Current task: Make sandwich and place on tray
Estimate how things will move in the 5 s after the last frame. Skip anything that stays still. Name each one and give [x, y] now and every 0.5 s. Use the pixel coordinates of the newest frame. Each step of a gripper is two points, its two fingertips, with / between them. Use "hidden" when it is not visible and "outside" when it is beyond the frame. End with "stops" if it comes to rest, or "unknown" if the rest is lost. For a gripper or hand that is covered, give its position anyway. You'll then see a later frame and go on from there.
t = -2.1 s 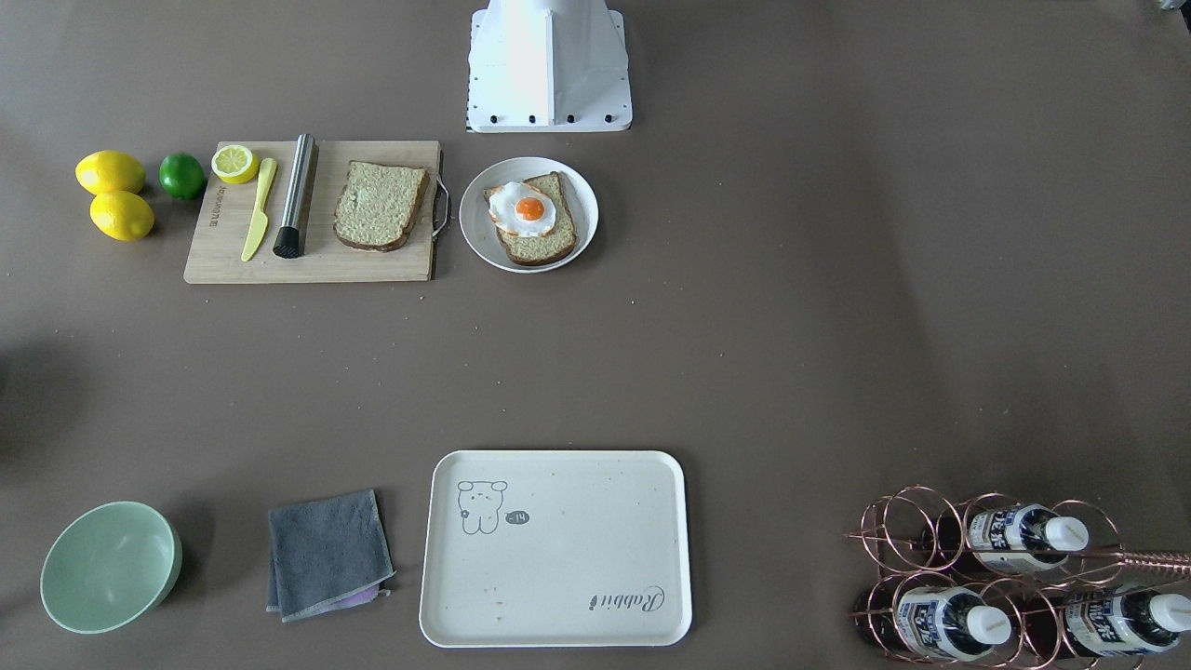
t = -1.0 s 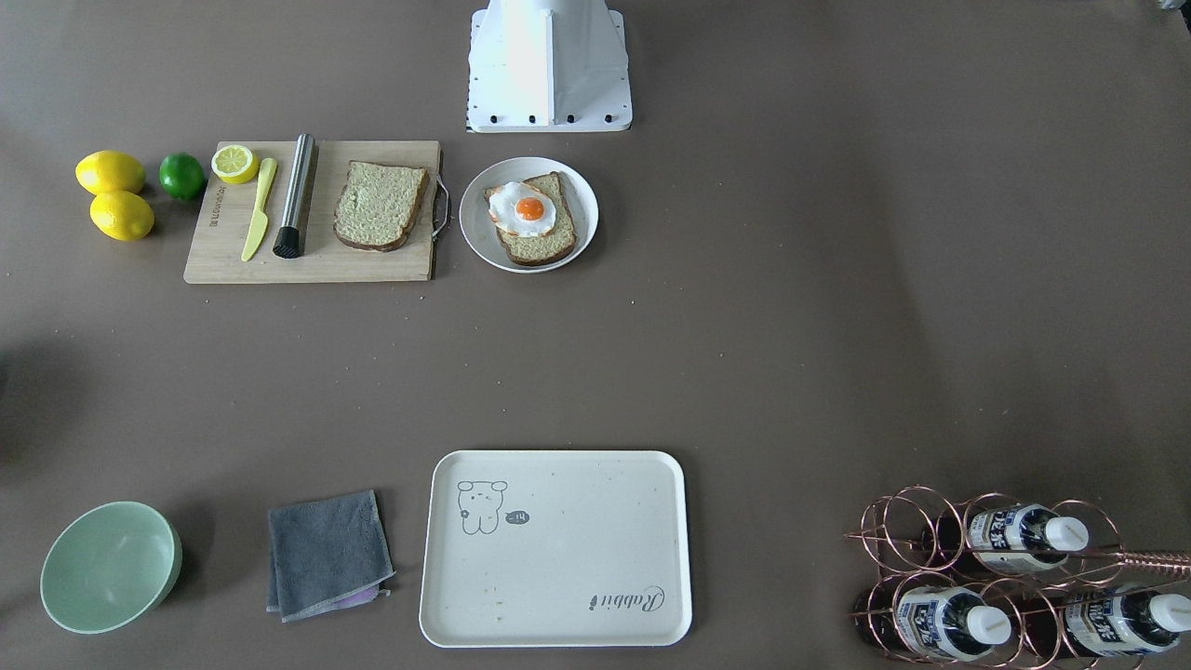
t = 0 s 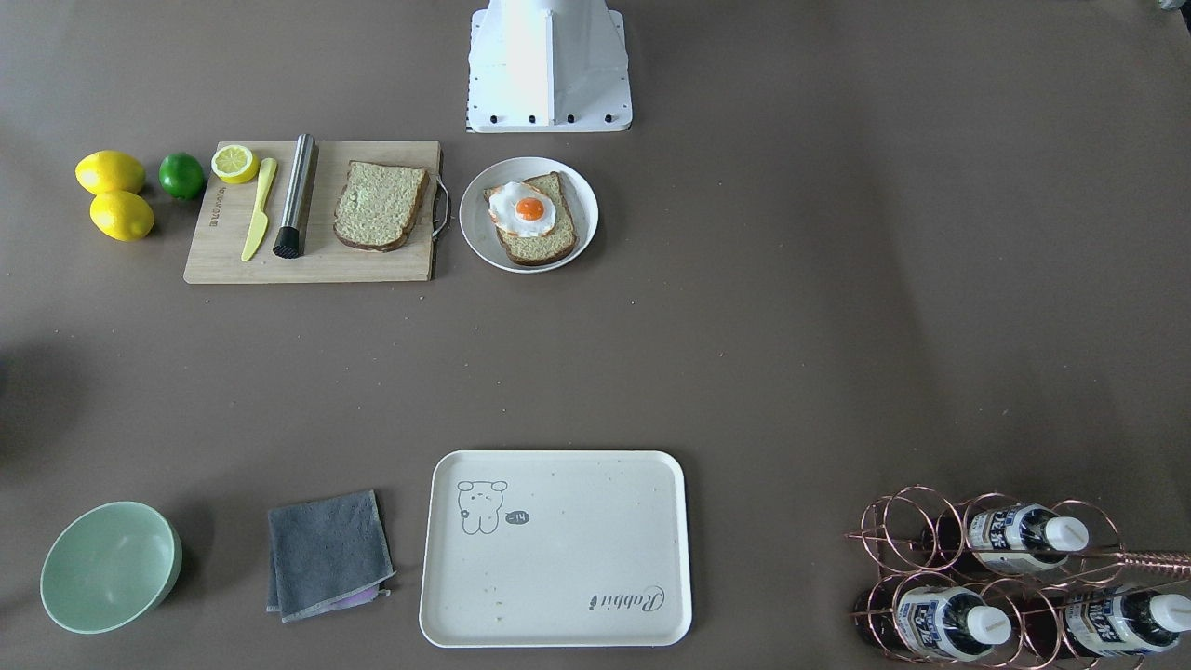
robot's left gripper: outside outside [1189, 306]/[1118, 272] [1015, 295]/[951, 274] [822, 268]/[762, 254] [709, 244]/[651, 229] [695, 240]/[637, 225] stops
robot's right gripper: outside outside outside [125, 249]/[47, 272] [285, 217]/[217, 227] [361, 191]/[306, 195] [362, 177]/[318, 180] [367, 173]/[332, 174] [367, 177]/[335, 178] [359, 179]/[354, 179] [368, 161]/[365, 162]

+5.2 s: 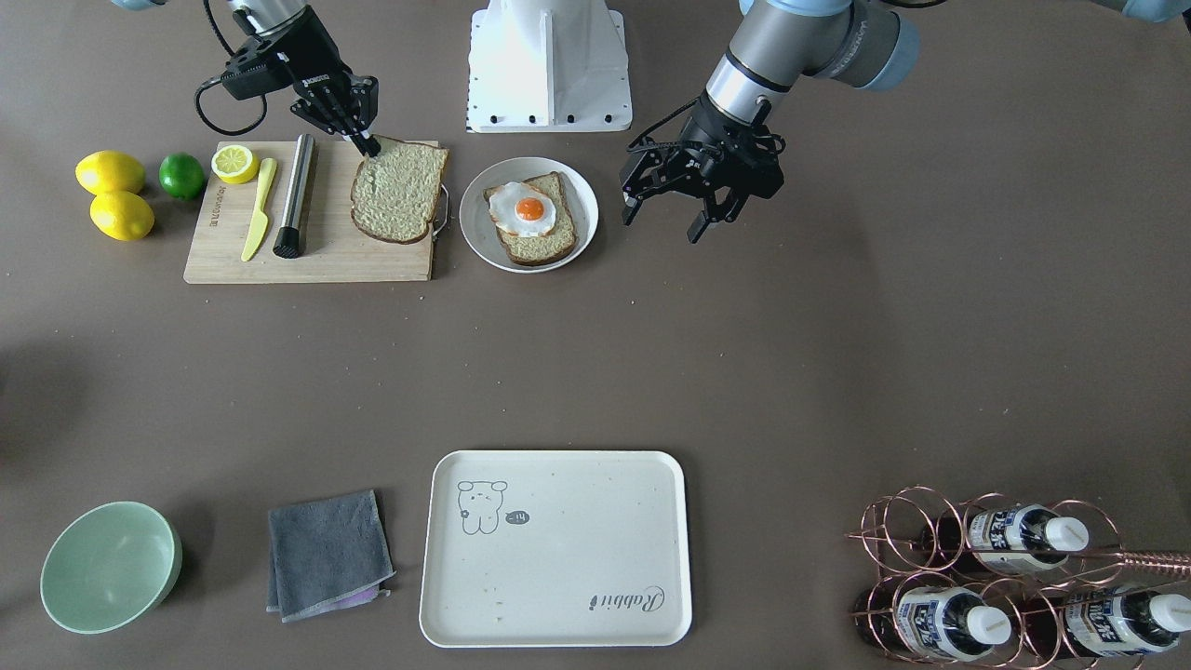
plain bread slice: [398, 190] [472, 183] [514, 193] [539, 201] [533, 208] stops
robot's left gripper: [684, 238]/[626, 222] [677, 237]/[618, 220] [678, 238]/[619, 220] [678, 238]/[620, 221] [678, 239]/[620, 222] [688, 241]/[630, 226] [669, 224]/[614, 213] [642, 200]/[595, 192] [621, 200]/[589, 194] [608, 202]/[582, 198] [599, 205]/[585, 202]
robot's right gripper: [377, 153]/[374, 154] [447, 157]/[444, 158] [501, 176]/[498, 177] [498, 187]/[495, 189] [497, 188]/[488, 193] [480, 206]/[430, 227] [370, 279]/[303, 291] [248, 310]/[169, 323] [218, 312]/[138, 326] stops

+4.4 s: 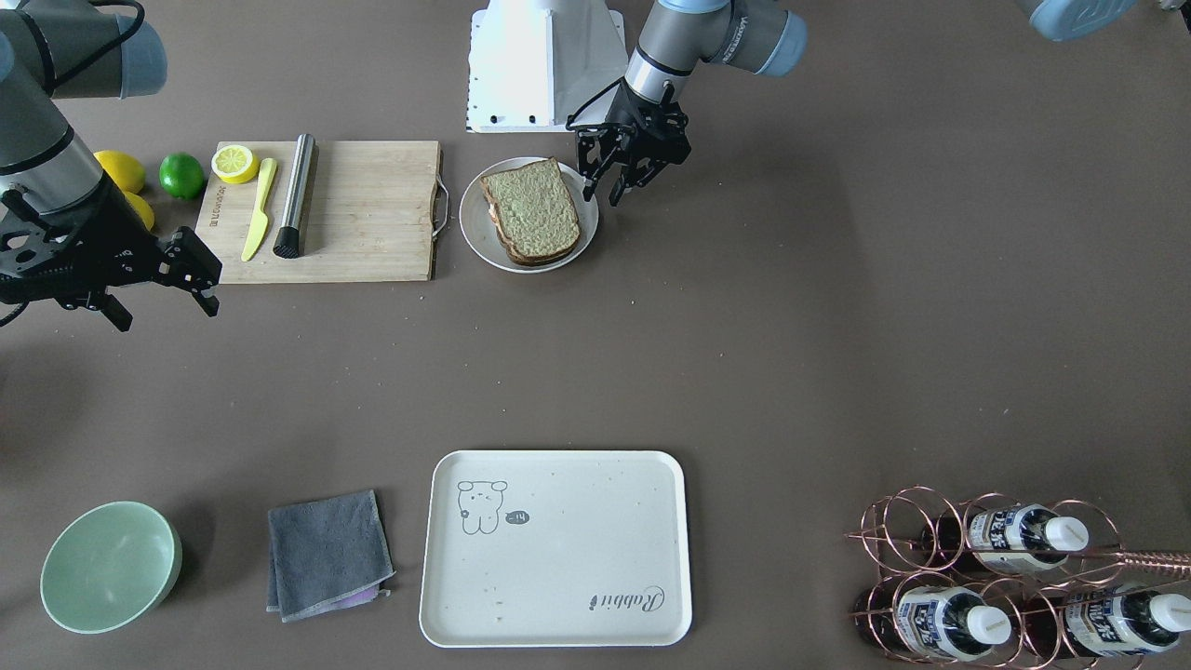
plain bread slice: [532, 208] [530, 207] [529, 205] [524, 206] [522, 223] [536, 328] [551, 433] [557, 498] [555, 524] [553, 549] [553, 553]
round white plate: [528, 214] [527, 212] [525, 210] [522, 211] [522, 228] [538, 330] [554, 431] [559, 493] [554, 516] [548, 538] [547, 542]
bread slice with fried egg: [530, 218] [529, 216] [527, 214] [523, 215] [522, 232] [536, 334] [551, 437] [557, 499] [554, 521] [551, 544] [551, 547]
robot's left gripper: [610, 202]/[582, 197] [599, 205]/[585, 202] [593, 210]/[582, 208] [584, 214]/[582, 214] [601, 246]/[599, 245] [625, 345]/[622, 345] [653, 477]/[651, 477] [652, 526]/[650, 526] [628, 524]/[625, 524] [662, 527]/[609, 523] [732, 462]/[654, 453]
robot's right gripper: [216, 313]/[135, 327] [216, 313]/[135, 327] [214, 313]/[133, 327] [191, 314]/[109, 325] [102, 318]/[13, 334] [7, 295]/outside outside outside outside outside outside

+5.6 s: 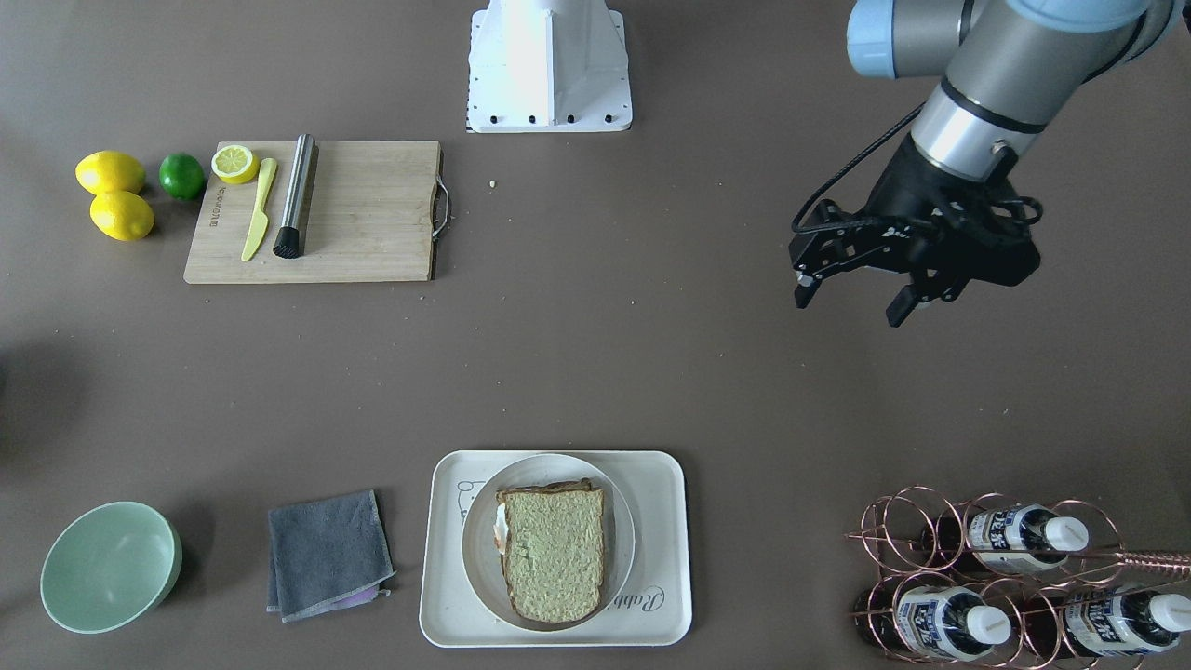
robot's left gripper: [917, 305]/[836, 289] [1146, 258]/[1061, 241] outside outside outside outside stops

